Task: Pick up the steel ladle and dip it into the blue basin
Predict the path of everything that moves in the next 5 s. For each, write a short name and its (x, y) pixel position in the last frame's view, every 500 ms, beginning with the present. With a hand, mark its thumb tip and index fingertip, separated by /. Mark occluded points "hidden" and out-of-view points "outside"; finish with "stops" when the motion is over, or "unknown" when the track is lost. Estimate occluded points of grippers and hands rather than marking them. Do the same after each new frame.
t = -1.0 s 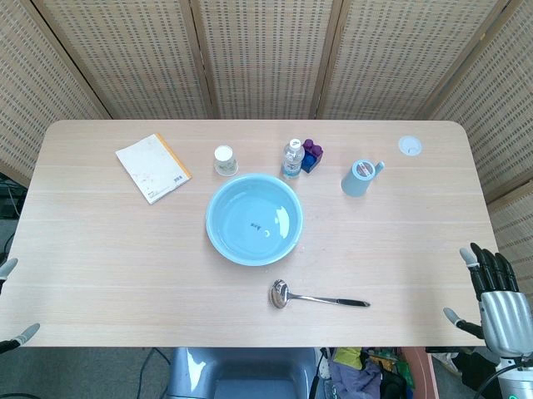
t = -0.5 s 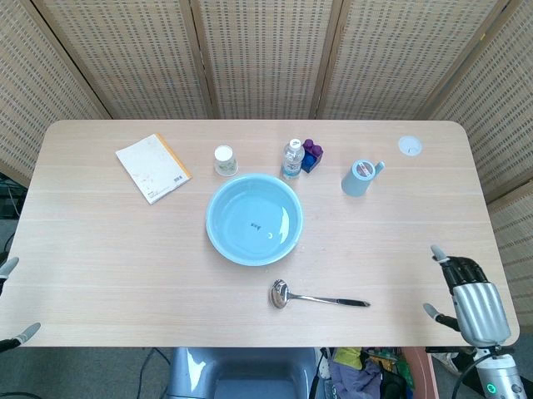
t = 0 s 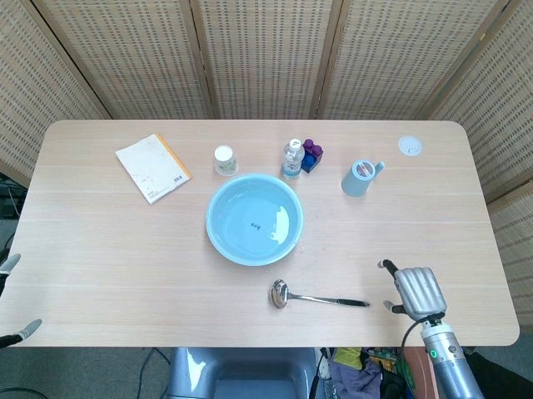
left robot hand: (41, 321)/(19, 255) (42, 319)/(22, 254) (42, 319)/(22, 254) (43, 318)/(24, 253) (44, 318)/(25, 254) (46, 318)/(27, 253) (46, 318)/(28, 253) (47, 317)/(29, 252) stops
right robot hand: (386, 303)/(380, 265) (361, 311)/(354, 289) (347, 308)/(342, 288) (346, 306)/(341, 289) (347, 305)/(344, 289) (347, 301)/(344, 288) (343, 300)/(339, 288) (342, 299)/(338, 287) (343, 296)/(339, 285) (345, 293)/(342, 282) (353, 289)/(351, 278)

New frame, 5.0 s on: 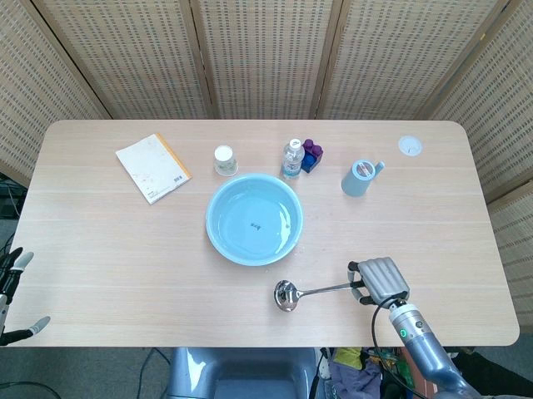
steel ladle with black handle: (321, 290) (316, 272) (299, 215) (289, 203) (287, 196) (289, 201) (287, 200) (281, 208) (278, 219) (275, 215) (276, 210)
left robot hand: (49, 317)/(32, 253) (49, 315)/(32, 251) (48, 307)/(28, 243) (48, 304)/(28, 241) (48, 301)/(28, 239) (48, 300)/(28, 237) (49, 300)/(29, 237) (50, 301)/(30, 239) (49, 301)/(29, 239) (50, 301)/(31, 239) (52, 302)/(34, 239)
right robot hand: (353, 289)/(351, 278) (352, 266)/(348, 254) (335, 214)/(331, 202) (316, 197)/(311, 188) (308, 191)/(303, 182) (305, 192)/(300, 183) (301, 191)/(297, 184) (297, 200)/(292, 193) (294, 210)/(289, 202) (294, 209)/(288, 200) (297, 204)/(291, 195)

